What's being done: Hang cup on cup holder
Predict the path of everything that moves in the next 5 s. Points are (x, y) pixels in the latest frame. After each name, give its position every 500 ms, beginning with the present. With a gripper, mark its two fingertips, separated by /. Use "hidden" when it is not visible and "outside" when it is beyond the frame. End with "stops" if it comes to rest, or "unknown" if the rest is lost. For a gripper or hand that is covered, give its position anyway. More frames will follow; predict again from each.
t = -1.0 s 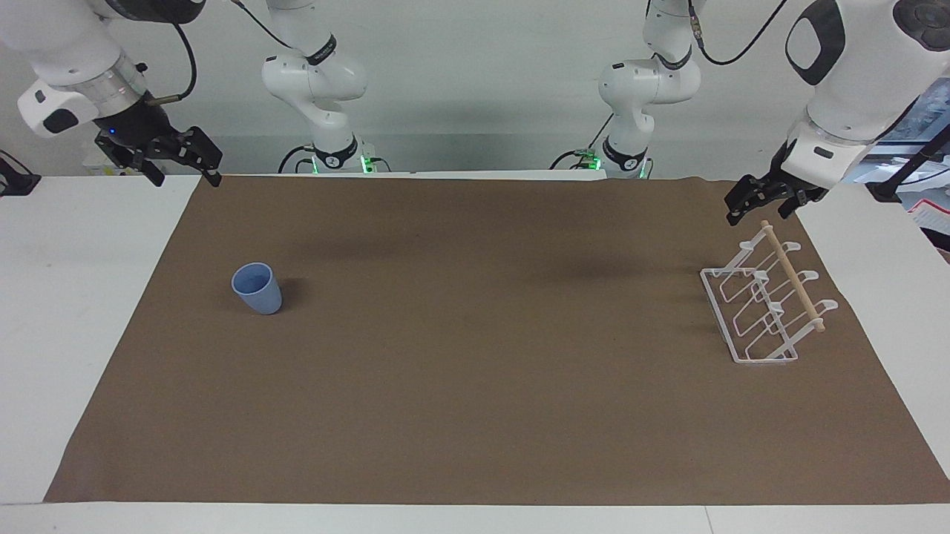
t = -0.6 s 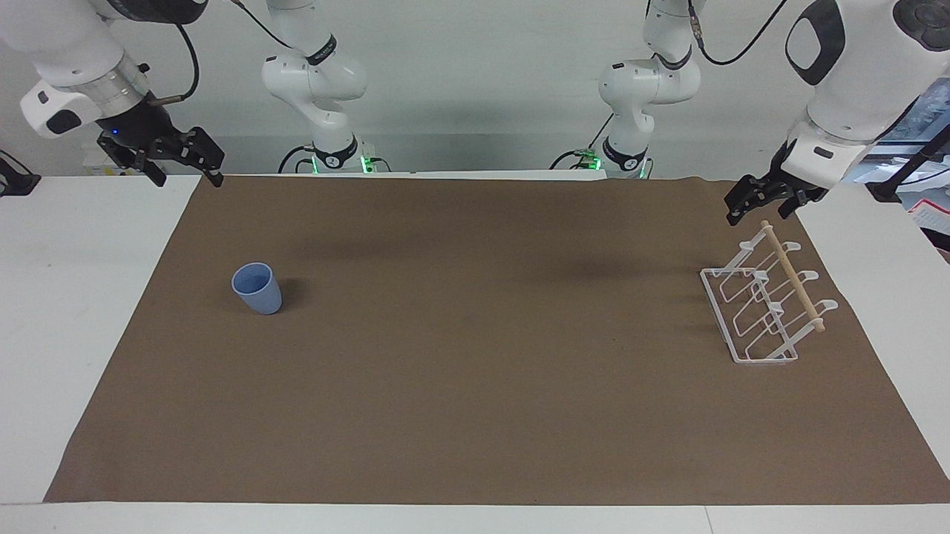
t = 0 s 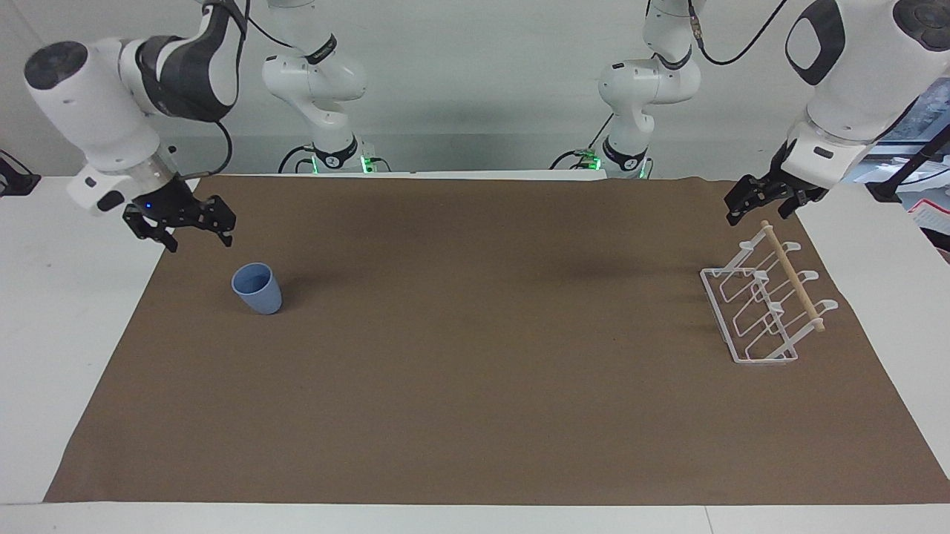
blue plastic cup: (257, 288) (257, 288) (257, 288) (265, 280) (305, 256) (442, 219) (520, 200) (553, 193) (558, 190) (558, 193) (647, 221)
robot's left gripper: (734, 219)/(784, 213) (734, 219)/(784, 213) (734, 219)/(784, 213) (734, 218)/(783, 212) (731, 216)/(778, 207) (690, 221)/(708, 194) (621, 218)/(619, 179) (568, 211)/(565, 169) (548, 215)/(548, 176) (544, 216)/(544, 182) (632, 248)/(626, 215)
robot's right gripper: (185, 250)/(234, 245) (212, 278)/(251, 271) (231, 281)/(258, 276) (247, 282)/(249, 281) (284, 260)/(287, 259) (427, 225)/(428, 224) (502, 206)/(504, 205) (536, 196)/(538, 195) (535, 198)/(537, 197) (519, 205)/(541, 195) (394, 257)/(427, 247)

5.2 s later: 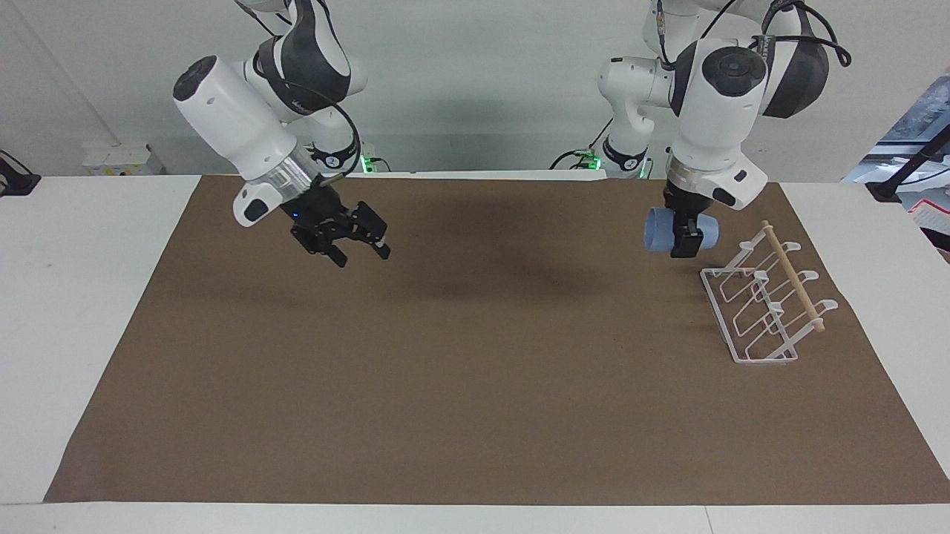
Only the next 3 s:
blue plastic cup: (681, 231) (752, 251) (781, 271) (794, 280) (797, 292) (776, 314) (763, 326)
robot's left gripper: (674, 253)/(668, 221) (746, 273)/(744, 236) (791, 295)/(786, 256) (813, 298)/(802, 260) (816, 308)/(802, 272) (819, 324)/(800, 281) (837, 267)/(825, 218)
robot's right gripper: (352, 261)/(390, 254) (209, 189)/(259, 193) (201, 179)/(253, 183) stops

